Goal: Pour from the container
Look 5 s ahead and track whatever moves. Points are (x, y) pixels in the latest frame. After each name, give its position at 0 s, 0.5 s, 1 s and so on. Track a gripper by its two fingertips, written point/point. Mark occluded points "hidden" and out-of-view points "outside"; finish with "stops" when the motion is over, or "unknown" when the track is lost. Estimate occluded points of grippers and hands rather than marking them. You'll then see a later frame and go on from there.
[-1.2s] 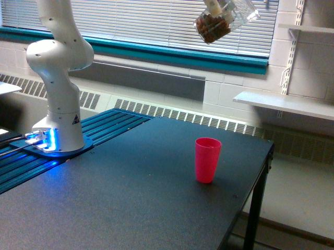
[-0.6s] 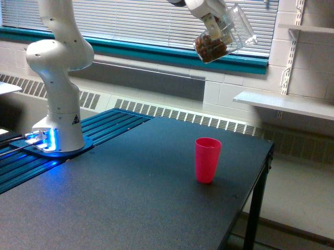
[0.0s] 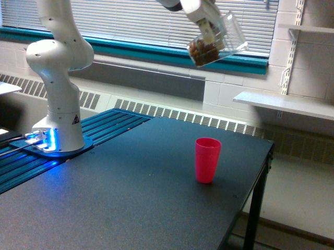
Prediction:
clear plastic container: (218, 41) (206, 56) (196, 70) (190, 82) (184, 95) (180, 105) (179, 113) (182, 118) (185, 120) (187, 122) (186, 125)
gripper: (217, 46)/(218, 47) (202, 62)/(203, 63) (194, 76)/(195, 77) (185, 89)/(186, 90) (182, 98)/(183, 98) (178, 108)/(179, 108) (178, 115)/(178, 115) (181, 120)/(181, 120) (183, 124)/(183, 124) (186, 124)/(187, 124) (184, 127)/(184, 127)

